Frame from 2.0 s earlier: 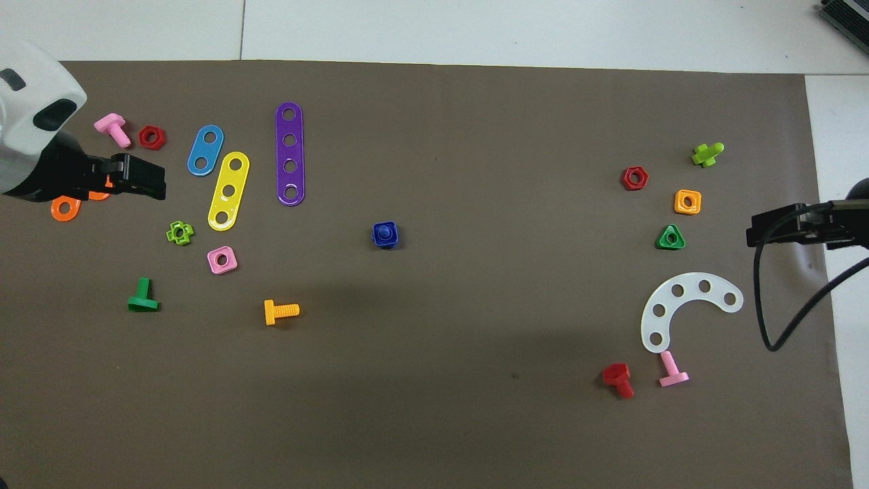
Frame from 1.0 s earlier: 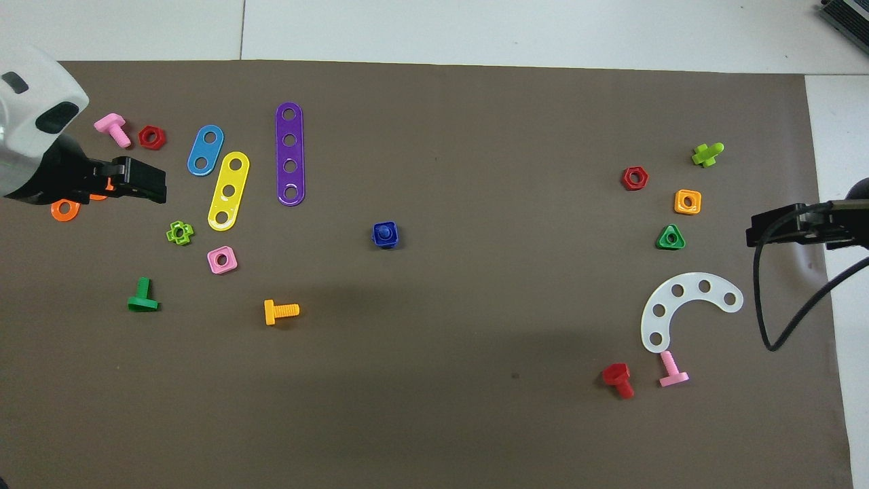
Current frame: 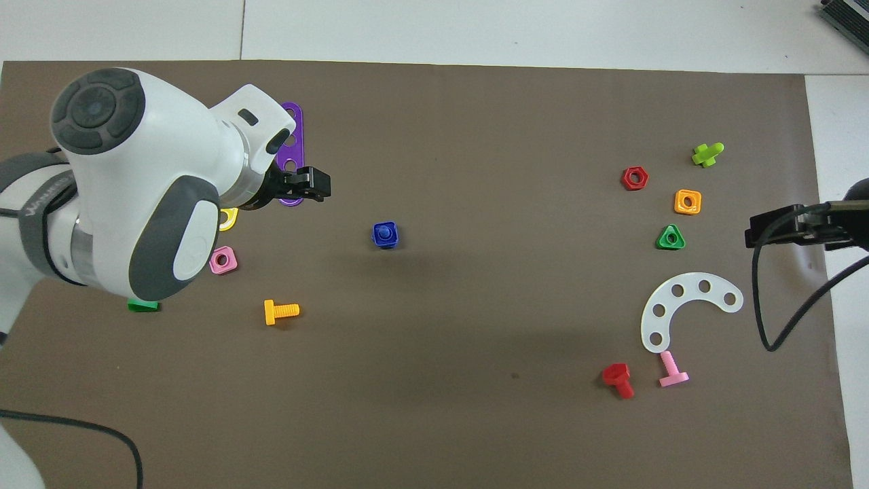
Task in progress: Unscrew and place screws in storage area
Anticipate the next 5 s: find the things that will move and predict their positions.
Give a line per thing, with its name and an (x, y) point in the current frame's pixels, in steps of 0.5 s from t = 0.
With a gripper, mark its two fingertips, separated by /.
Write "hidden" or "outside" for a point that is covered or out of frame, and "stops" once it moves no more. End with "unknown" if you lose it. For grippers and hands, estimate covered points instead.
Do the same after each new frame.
robot's left gripper: (317, 191)/(259, 196) (378, 205)/(327, 209) (397, 213)/(351, 218) (402, 219)/(359, 223) (404, 222)/(363, 226) (402, 224)/(364, 226) (403, 226)/(366, 227) (401, 229)/(367, 230) (398, 230)/(370, 230) (396, 230)/(373, 230) (399, 225)/(375, 225)

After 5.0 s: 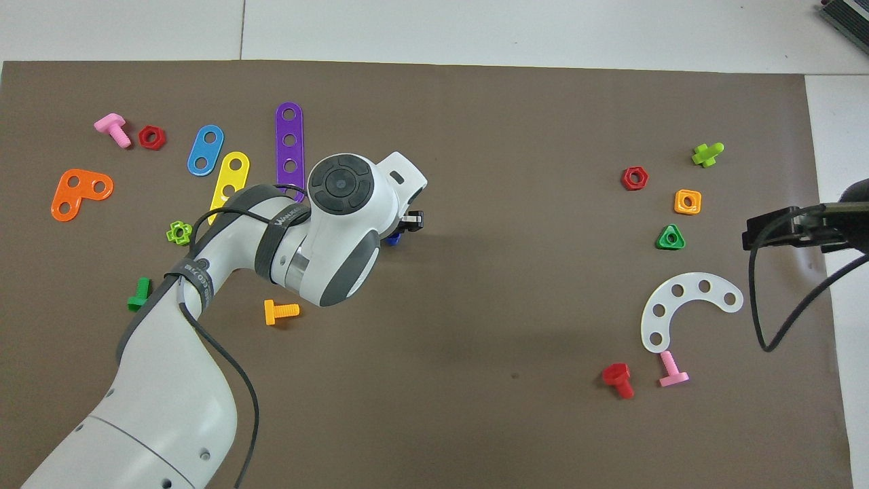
blue square nut: (391, 228) (393, 221) (330, 185) (262, 203) (268, 235) (276, 244) stops
blue triangular-head screw: (388, 234) (390, 231) (390, 231) (390, 231) hidden hidden hidden hidden hidden hidden (581, 204)
robot's left gripper: (399, 224)/(376, 225) (403, 219)/(378, 220) (348, 181)/(323, 184) (274, 199)/(249, 199) (279, 234)/(255, 233) (286, 233)/(249, 232) (251, 196)/(200, 199) (154, 179)/(94, 181) (142, 178)/(75, 180) (146, 182)/(75, 184) (144, 184)/(74, 187)
robot's right gripper: (827, 241)/(751, 239) (827, 241)/(751, 239) (810, 231)/(735, 231) (622, 212)/(556, 213) (448, 240)/(396, 240) (421, 226)/(376, 226) (414, 222)/(378, 221) (406, 227)/(384, 227) (399, 225)/(389, 225) (496, 182)/(485, 182) (618, 200)/(608, 202)

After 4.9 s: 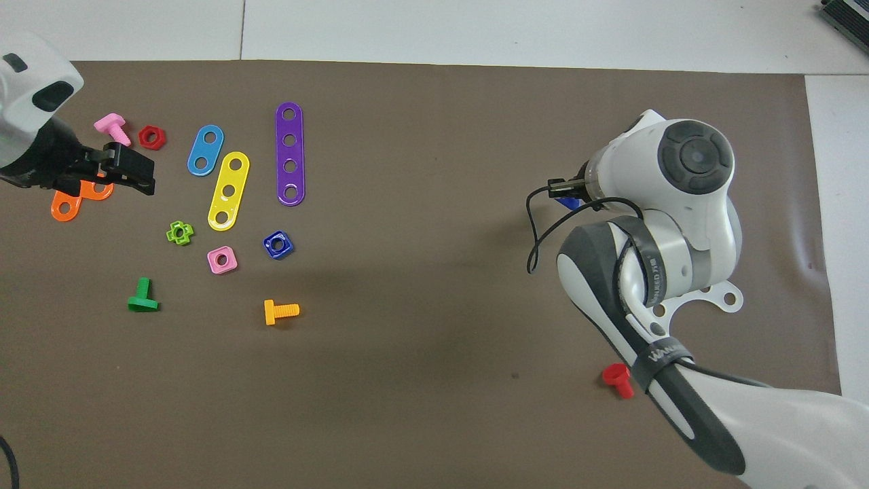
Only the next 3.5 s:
blue triangular-head screw: (570, 198) (613, 219) (627, 232) stops
robot's left gripper: (146, 185)/(75, 187) (143, 179)/(72, 180) (141, 177)/(70, 178) (134, 174)/(62, 176) (133, 174)/(60, 175) (126, 177)/(52, 179) (117, 177)/(43, 180) (117, 176)/(43, 178)
robot's right gripper: (602, 195)/(592, 196) (643, 216)/(633, 217) (646, 227)/(631, 229) (672, 208)/(622, 213) (734, 214)/(673, 211) (817, 241)/(742, 235) (827, 249)/(750, 242) (828, 247)/(751, 240)

